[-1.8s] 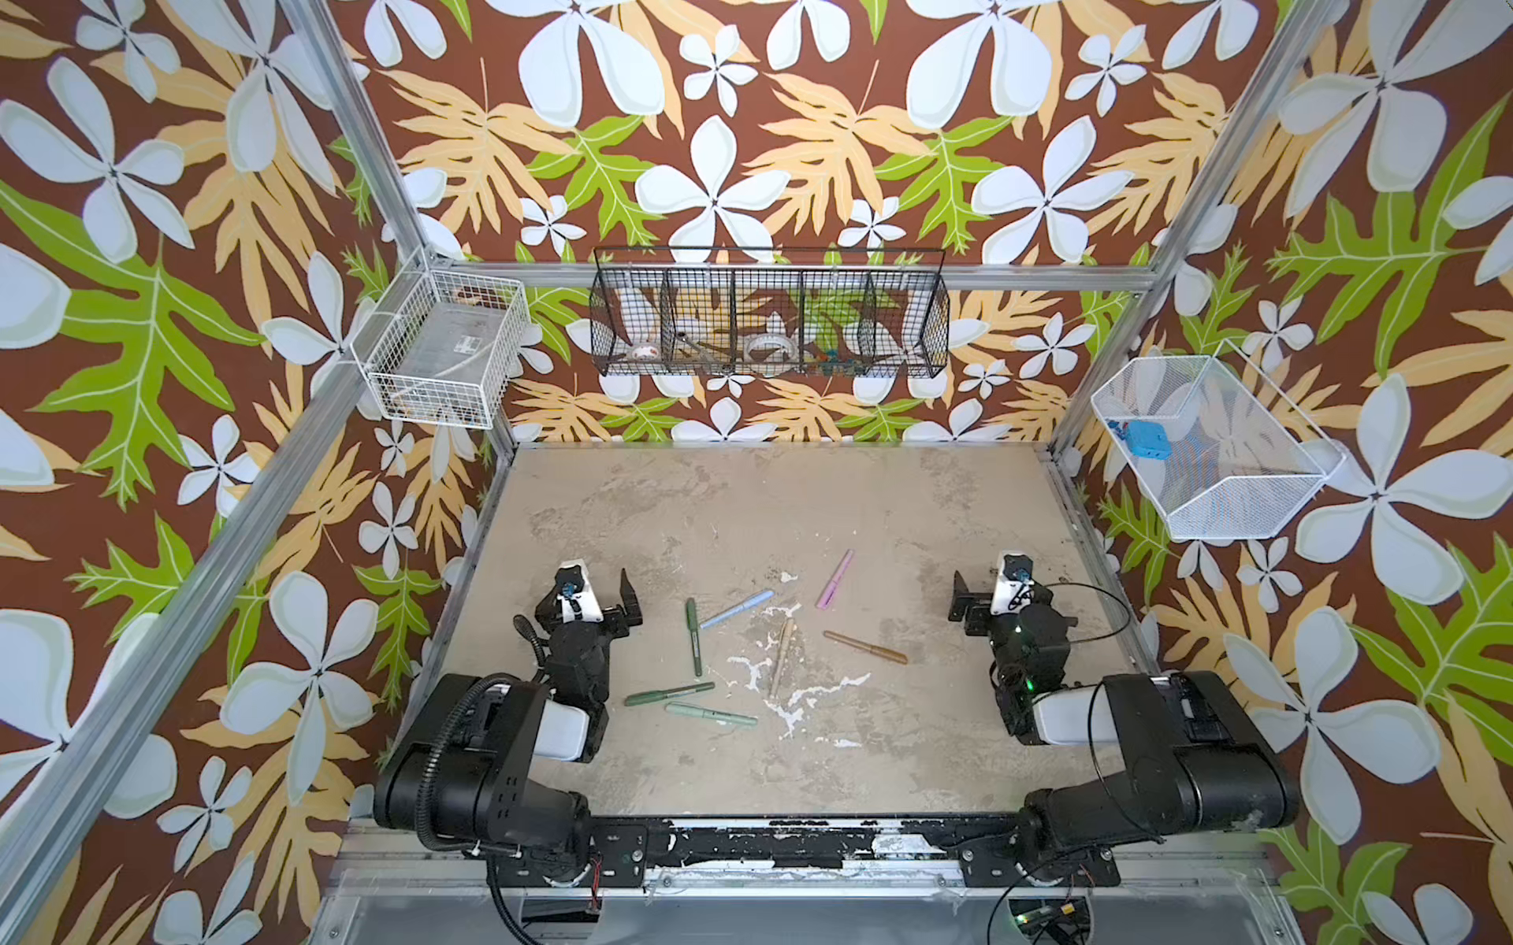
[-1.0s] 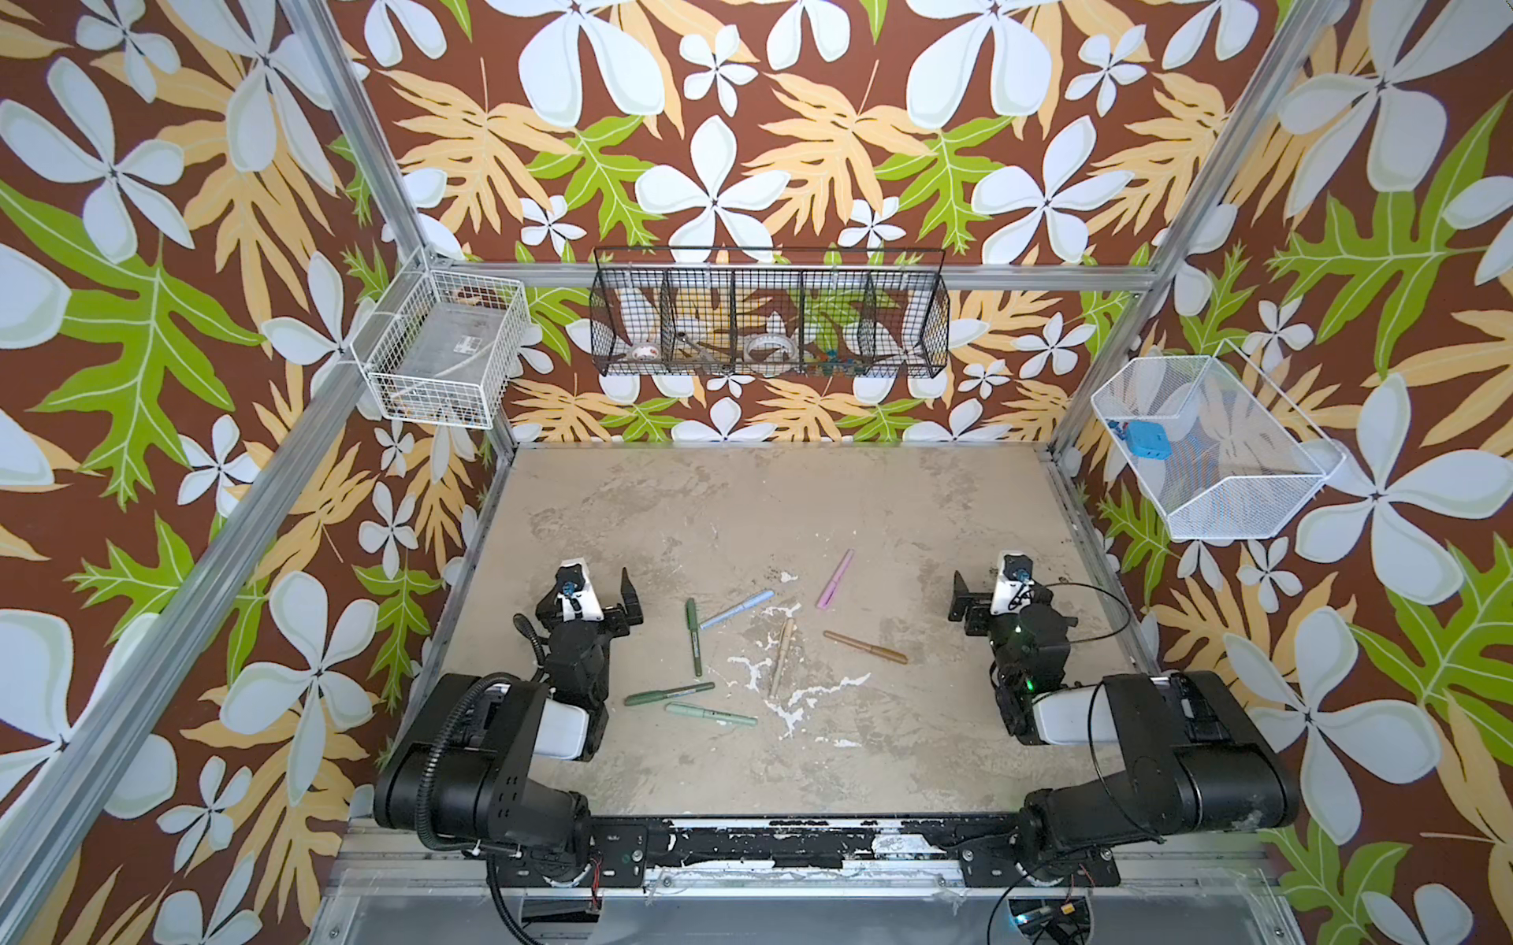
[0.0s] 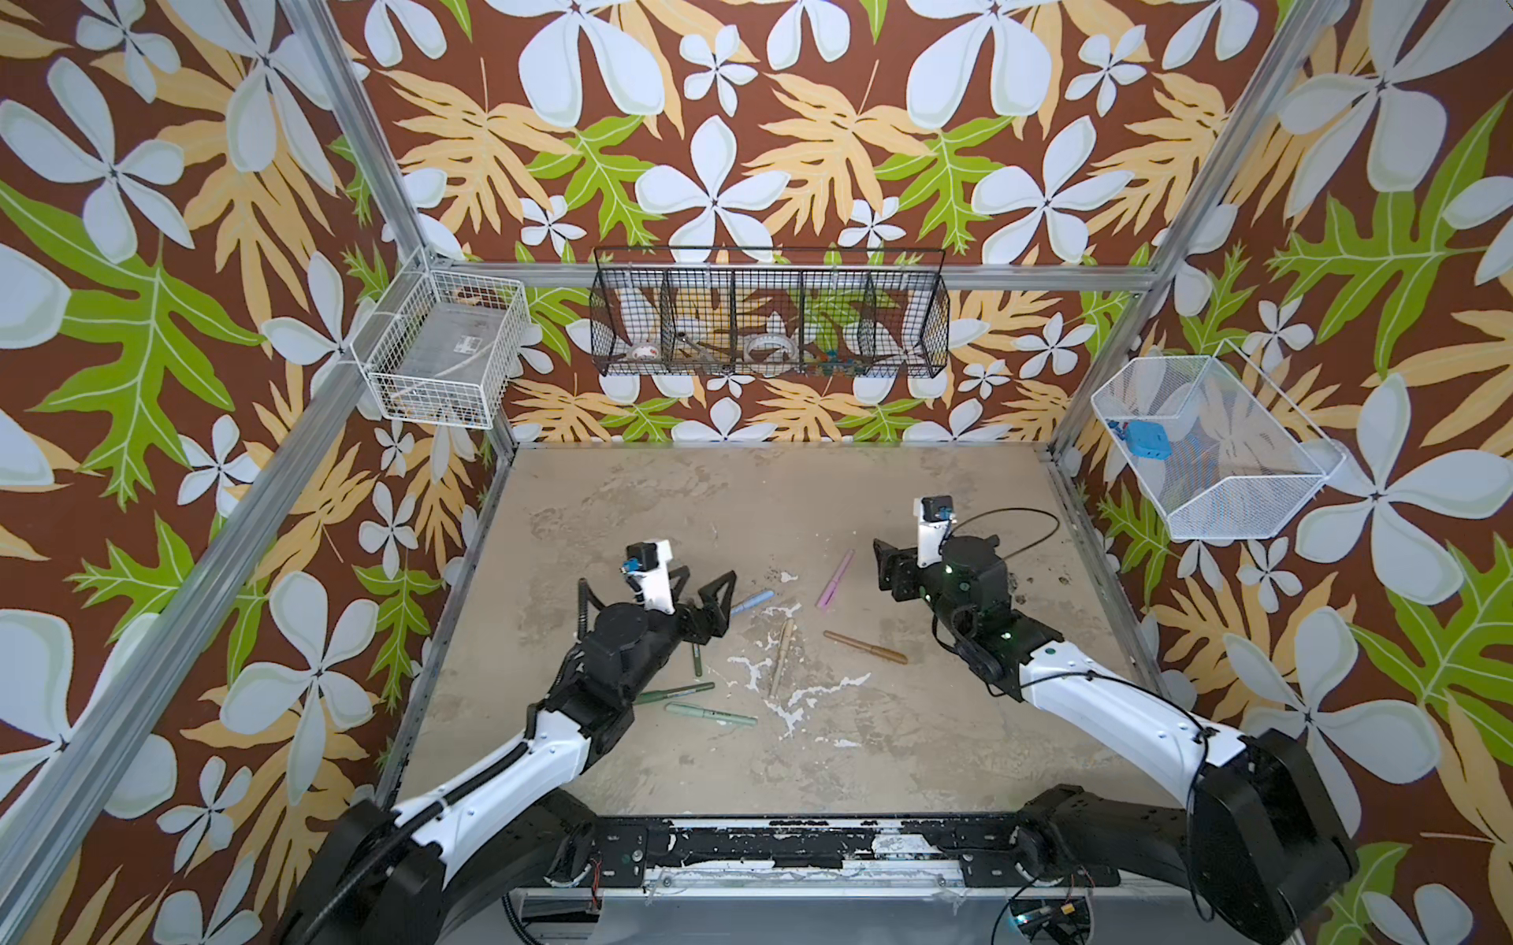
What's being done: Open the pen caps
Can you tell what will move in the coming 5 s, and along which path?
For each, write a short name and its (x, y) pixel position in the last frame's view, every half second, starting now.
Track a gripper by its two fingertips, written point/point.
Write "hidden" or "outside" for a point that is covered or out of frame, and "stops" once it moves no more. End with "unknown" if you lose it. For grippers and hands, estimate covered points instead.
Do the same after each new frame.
brown pen: (865, 647) (865, 647) (865, 647) (867, 647) (870, 644) (863, 636) (863, 626) (863, 616) (853, 602) (833, 588) (822, 597)
brown pen cap: (839, 638) (839, 638) (839, 638) (839, 638) hidden (847, 621) (849, 610) (852, 598) (844, 582) (823, 567) (812, 579)
robot's left gripper: (689, 569)/(731, 574) (739, 602)/(778, 616) (747, 606)/(787, 624) (747, 605)/(787, 623) (744, 605)/(786, 622) (743, 605)/(785, 621) (741, 608)/(783, 623) (751, 611)/(790, 628) (753, 591)/(790, 609) (770, 579)/(796, 595) (779, 592)/(799, 608)
robot's right gripper: (876, 541)/(920, 534) (863, 601)/(893, 588) (870, 657)/(893, 651) (860, 660)/(888, 656) (831, 619)/(858, 617) (863, 650)/(888, 645) (868, 655)/(883, 651) (871, 653)/(873, 652) (853, 606)/(854, 606) (839, 609)/(840, 608) (828, 618)/(829, 617)

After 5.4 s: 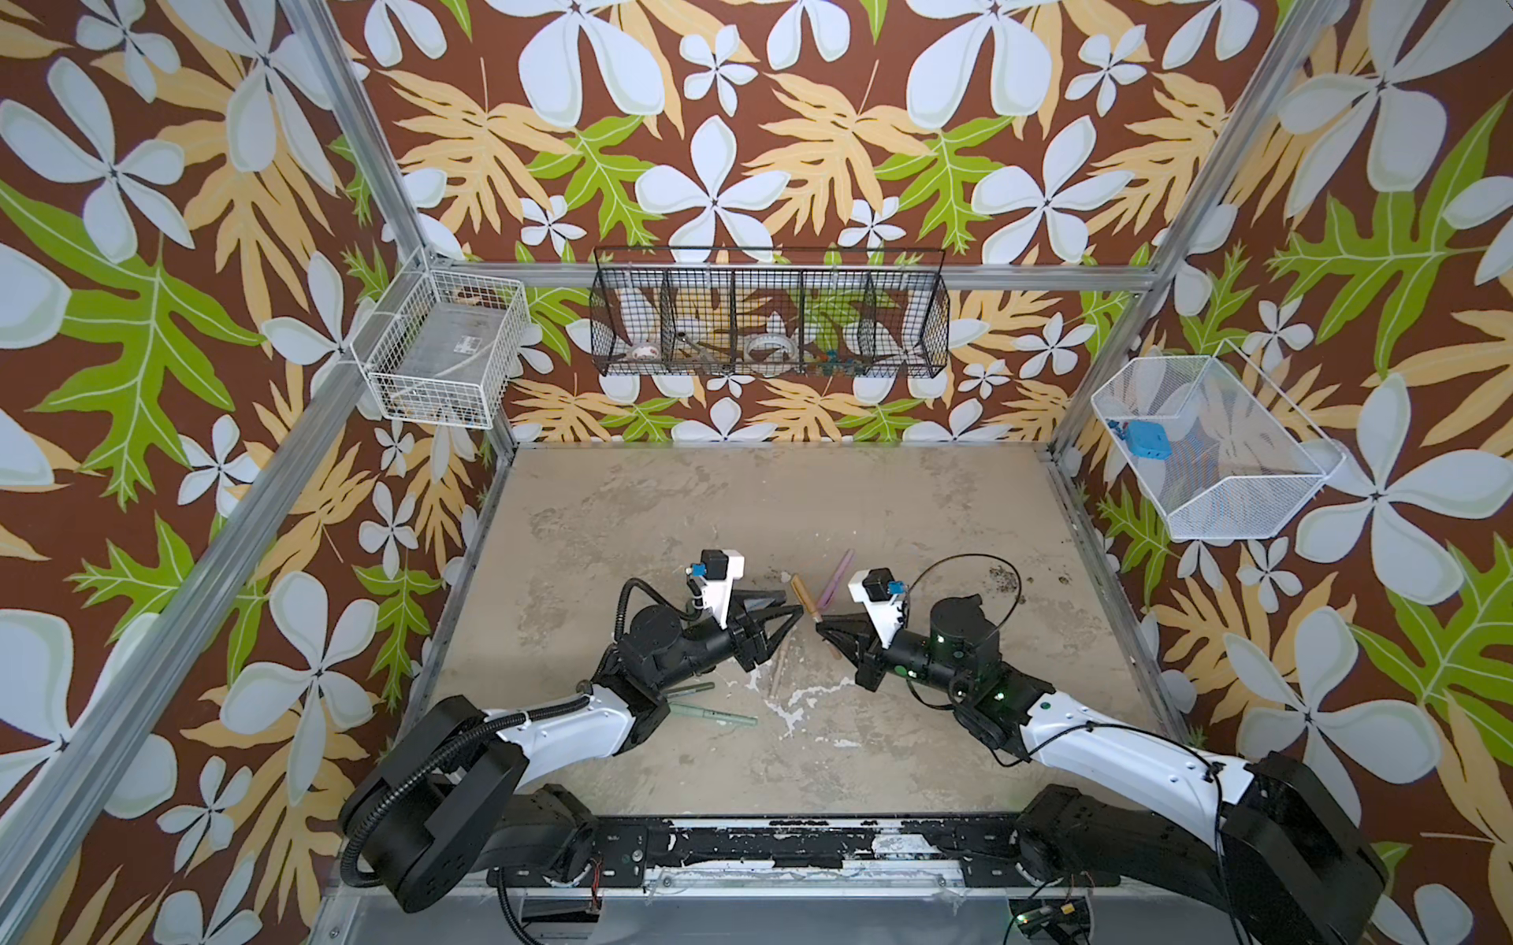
brown pen: (809, 605) (803, 612) (797, 618) (793, 626) (797, 634) (794, 635) (788, 633) stops
brown pen cap: (799, 588) (795, 595) (791, 602) (790, 610) (797, 618) (794, 617) (786, 615) (777, 615) stops
robot's right gripper: (818, 626)/(819, 624) (799, 635)/(800, 634) (796, 642)/(803, 630) (799, 651)/(808, 631) (794, 656)/(797, 646) (793, 653)/(794, 650) (789, 651)/(790, 648) stops

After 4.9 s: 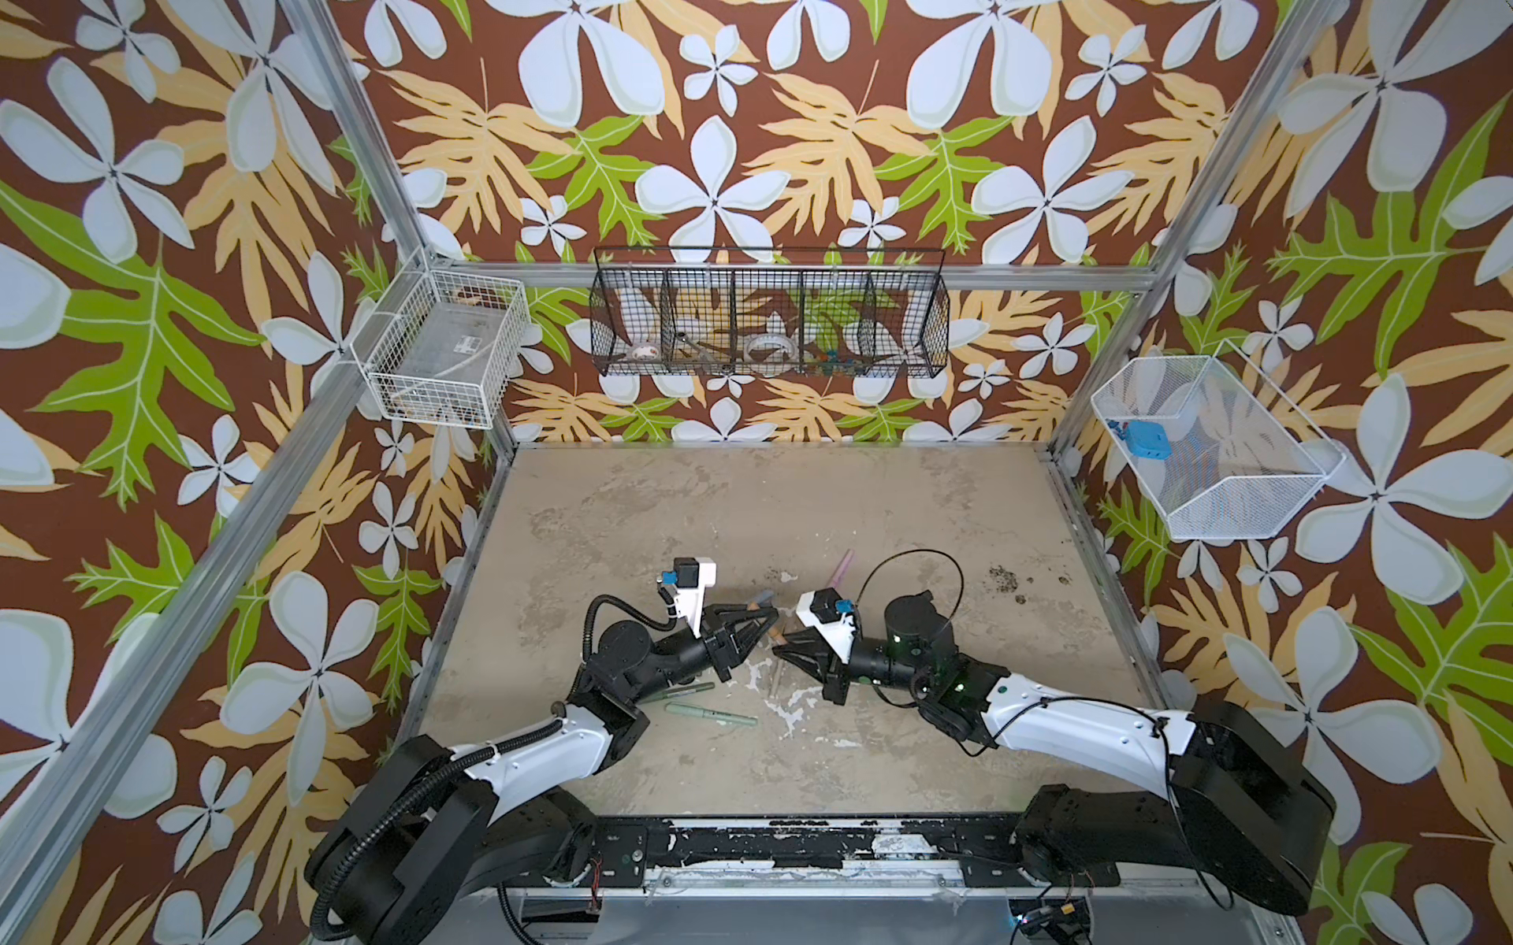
brown pen: (778, 633) (775, 631) (773, 631) (766, 636) (764, 628) (765, 620) (766, 611) (775, 617) (791, 632) (817, 594) (844, 545)
brown pen cap: (768, 614) (764, 612) (756, 607) (756, 612) (749, 600) (749, 586) (749, 573) (734, 548) (709, 517) (701, 522) (693, 529)
robot's left gripper: (771, 607)/(773, 609) (766, 605)/(769, 608) (756, 601)/(758, 602) (757, 606)/(760, 608) (750, 594)/(753, 595) (754, 592)/(756, 593) (749, 567)/(751, 567) (722, 505)/(725, 505) (706, 501)/(710, 501) (701, 519)/(705, 518) (686, 528)/(691, 527)
robot's right gripper: (777, 649)/(778, 646) (772, 648)/(773, 645) (766, 642)/(768, 639) (765, 653)/(766, 651) (759, 637)/(761, 635) (761, 644)/(762, 641) (760, 618)/(763, 615) (778, 667)/(780, 665) (794, 651)/(796, 648) (819, 608)/(821, 606) (840, 553)/(843, 553)

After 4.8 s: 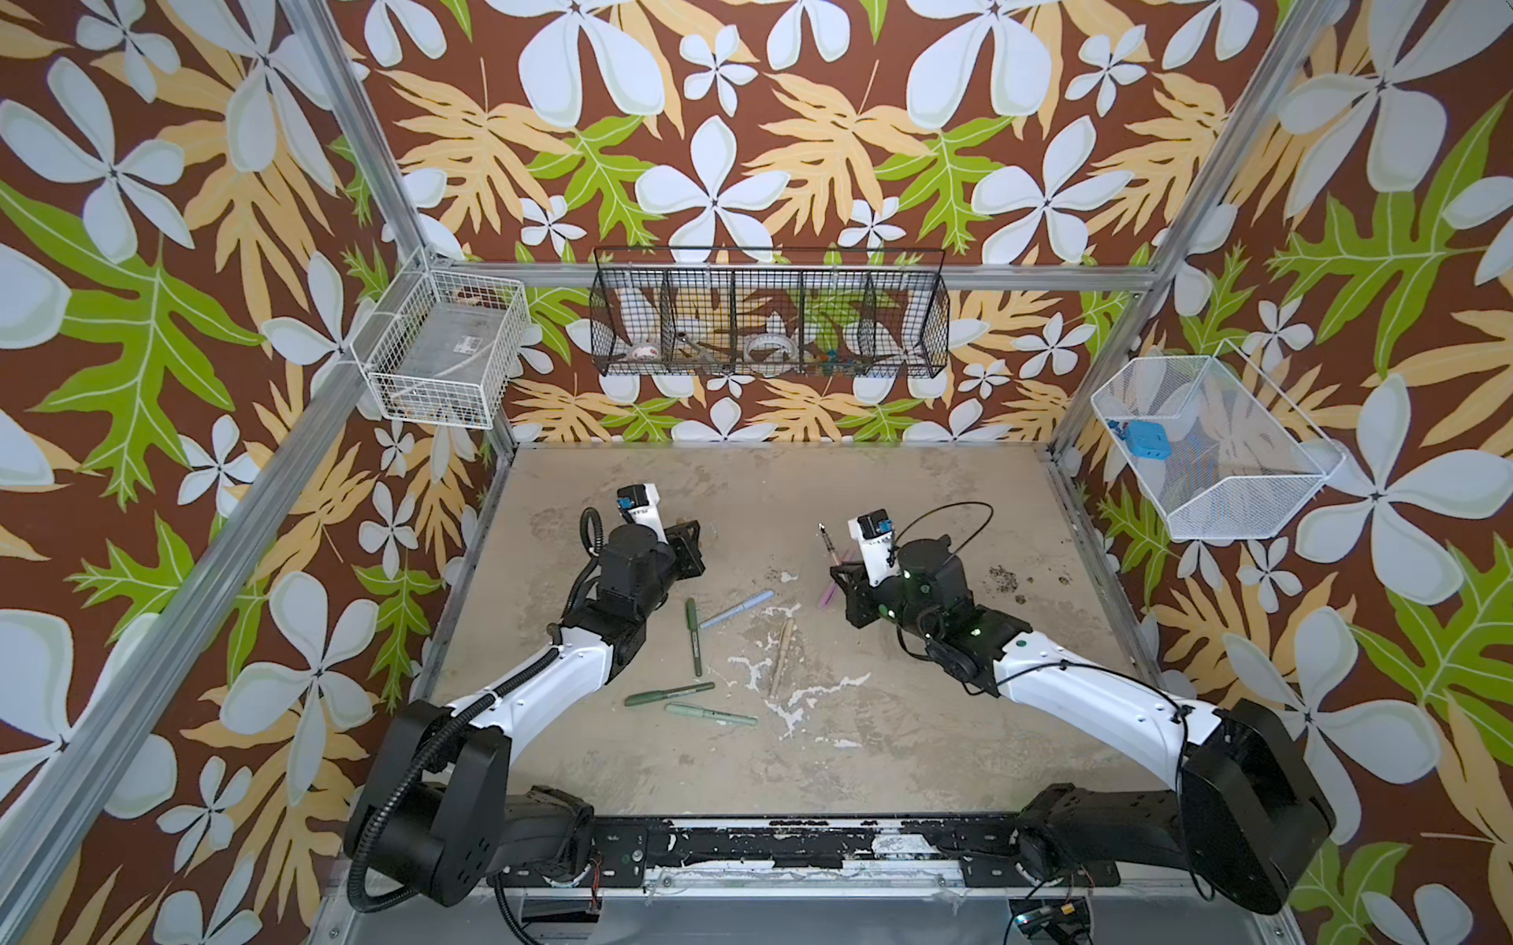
brown pen: (835, 558) (863, 520) (884, 507) (886, 514) stops
brown pen cap: (693, 529) hidden hidden hidden hidden hidden hidden (657, 541) stops
robot's left gripper: (691, 526)/(696, 525) (678, 527)/(683, 525) (665, 526)/(670, 524) (662, 526)/(666, 524) (660, 535)/(664, 533) (647, 541)/(669, 531) (661, 518)/(699, 508) (708, 547)/(749, 552) (731, 579)/(769, 591) (757, 582)/(787, 589) (773, 616)/(793, 621)
robot's right gripper: (832, 570)/(835, 569) (859, 528)/(862, 528) (882, 512)/(884, 512) (880, 512)/(883, 512) (884, 523)/(886, 523) (880, 524)/(897, 525) (864, 498)/(895, 497) (857, 557)/(889, 550) (848, 608)/(876, 599) (832, 624)/(860, 612) (840, 618)/(869, 607)

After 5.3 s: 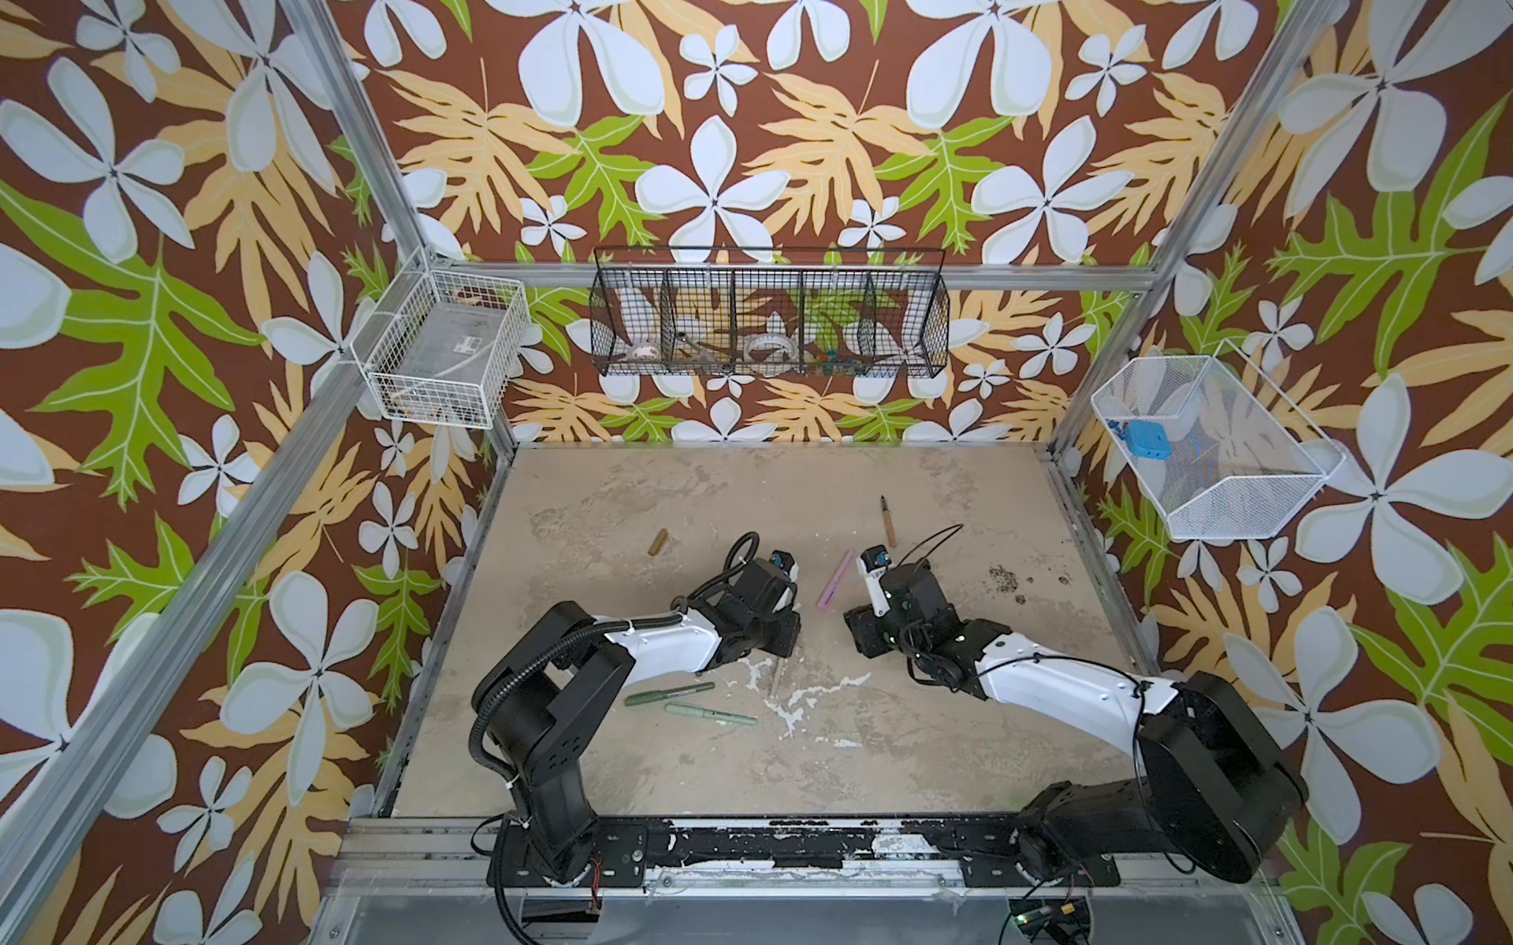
beige pen: (780, 659) (780, 659) (778, 658) (776, 650) (779, 618) (784, 602) (791, 633) (798, 665) (804, 690) stops
robot's left gripper: (782, 624)/(800, 630) (782, 629)/(795, 633) (785, 624)/(793, 627) (787, 620)/(794, 623) (795, 568)/(801, 569) (783, 554)/(786, 555) (765, 553)/(777, 556) (731, 598)/(760, 600) (729, 615)/(761, 617) stops
robot's right gripper: (846, 617)/(875, 607) (844, 618)/(871, 608) (846, 620)/(871, 611) (843, 619)/(868, 611) (838, 619)/(860, 609) (824, 634)/(837, 618) (830, 616)/(848, 606) (807, 668)/(838, 649) (801, 704)/(831, 682) (820, 701)/(834, 692) (828, 693)/(831, 691)

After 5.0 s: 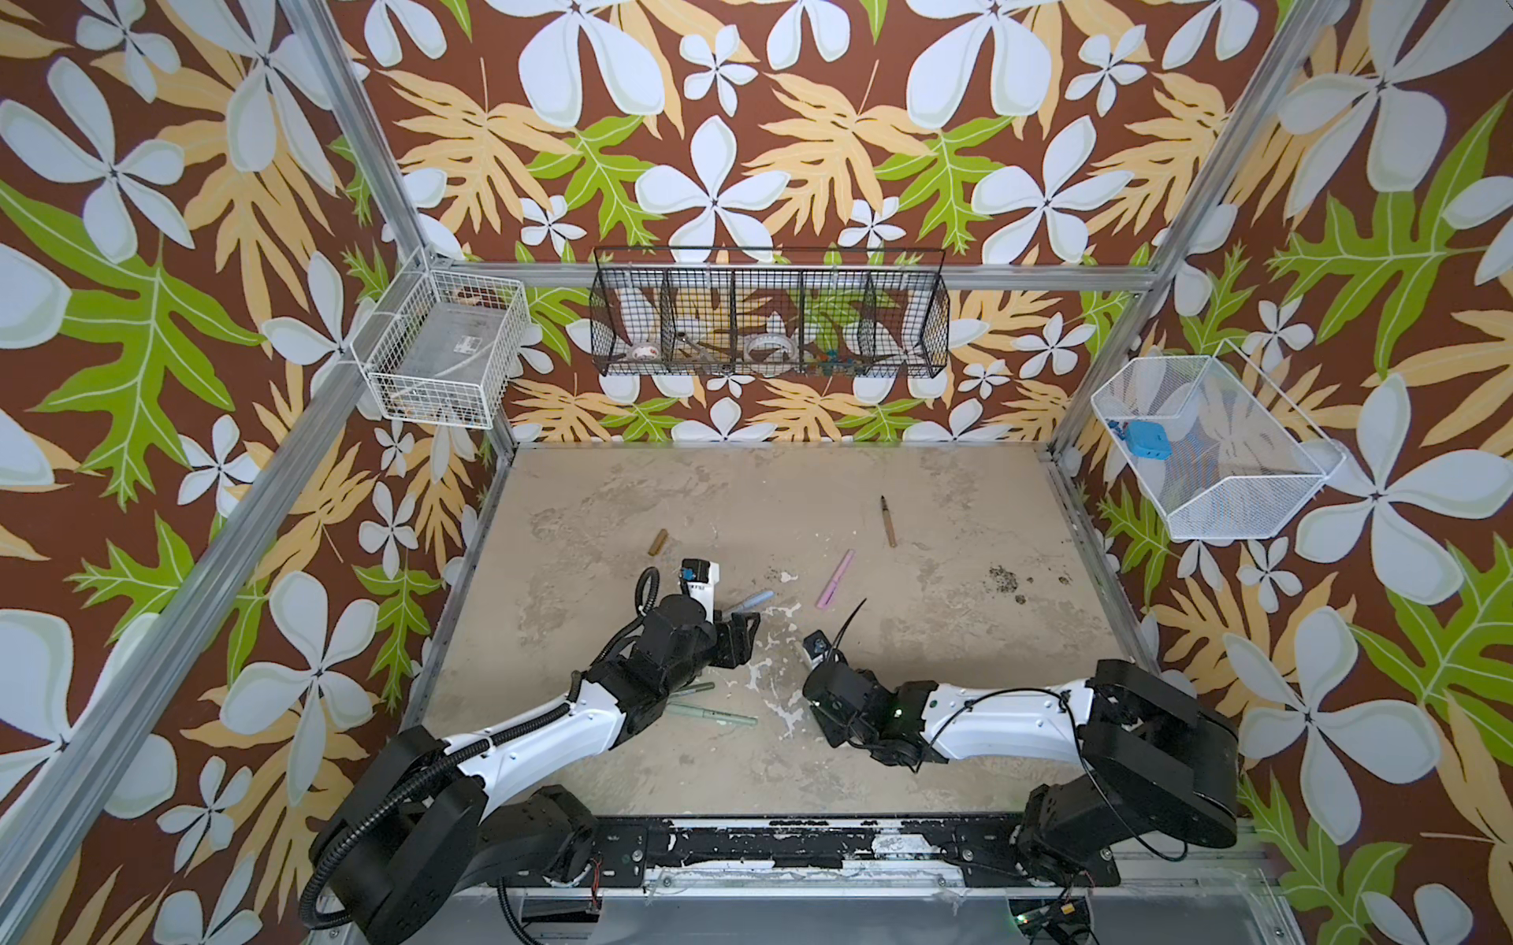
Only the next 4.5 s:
beige pen: (813, 683) (830, 619) (818, 584) (796, 600) (779, 611) (773, 617) (769, 623) (763, 641) stops
robot's left gripper: (724, 615)/(758, 618) (737, 588)/(772, 592) (734, 579)/(769, 586) (762, 590)/(787, 604) (771, 593)/(787, 602) (770, 592)/(777, 596) (772, 596)/(776, 598) (780, 611)/(782, 615) (781, 613)/(783, 617) (772, 604)/(780, 619)
robot's right gripper: (828, 693)/(831, 691) (834, 644)/(836, 643) (832, 609)/(833, 608) (810, 623)/(811, 622) (795, 636)/(796, 635) (789, 641)/(790, 639) (787, 658)/(800, 632) (771, 687)/(774, 660) (753, 681)/(752, 669) (752, 673)/(752, 671)

